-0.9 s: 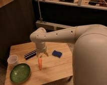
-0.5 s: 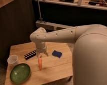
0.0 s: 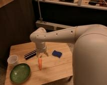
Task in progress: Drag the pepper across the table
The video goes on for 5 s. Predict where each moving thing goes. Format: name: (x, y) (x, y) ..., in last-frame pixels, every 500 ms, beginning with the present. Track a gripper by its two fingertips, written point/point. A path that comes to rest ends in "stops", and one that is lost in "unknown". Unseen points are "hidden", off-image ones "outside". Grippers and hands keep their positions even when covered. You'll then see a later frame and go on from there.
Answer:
robot's right gripper: (37, 56)/(48, 55) (37, 56)/(48, 55) (37, 56)/(48, 55) (37, 54)/(47, 54) (36, 55)/(46, 54) (36, 57)/(45, 56) (35, 58)/(44, 56) (35, 59)/(44, 58) (34, 60)/(42, 59) (35, 61)/(43, 60) (36, 61)/(42, 60)

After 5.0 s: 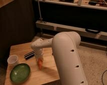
orange pepper: (40, 63) (40, 63) (41, 64) (44, 65) (47, 66) (50, 66) (51, 67) (54, 68) (55, 69) (56, 69) (59, 70)
robot's right gripper: (36, 61)/(42, 60) (37, 61)/(42, 60) (38, 62)/(43, 60) (38, 62)/(43, 61) (44, 62)/(50, 62) (47, 63)/(52, 63) (48, 63)/(53, 63) (52, 64)/(57, 65) (52, 64)/(57, 65) (53, 64)/(58, 65) (58, 65)/(63, 66)

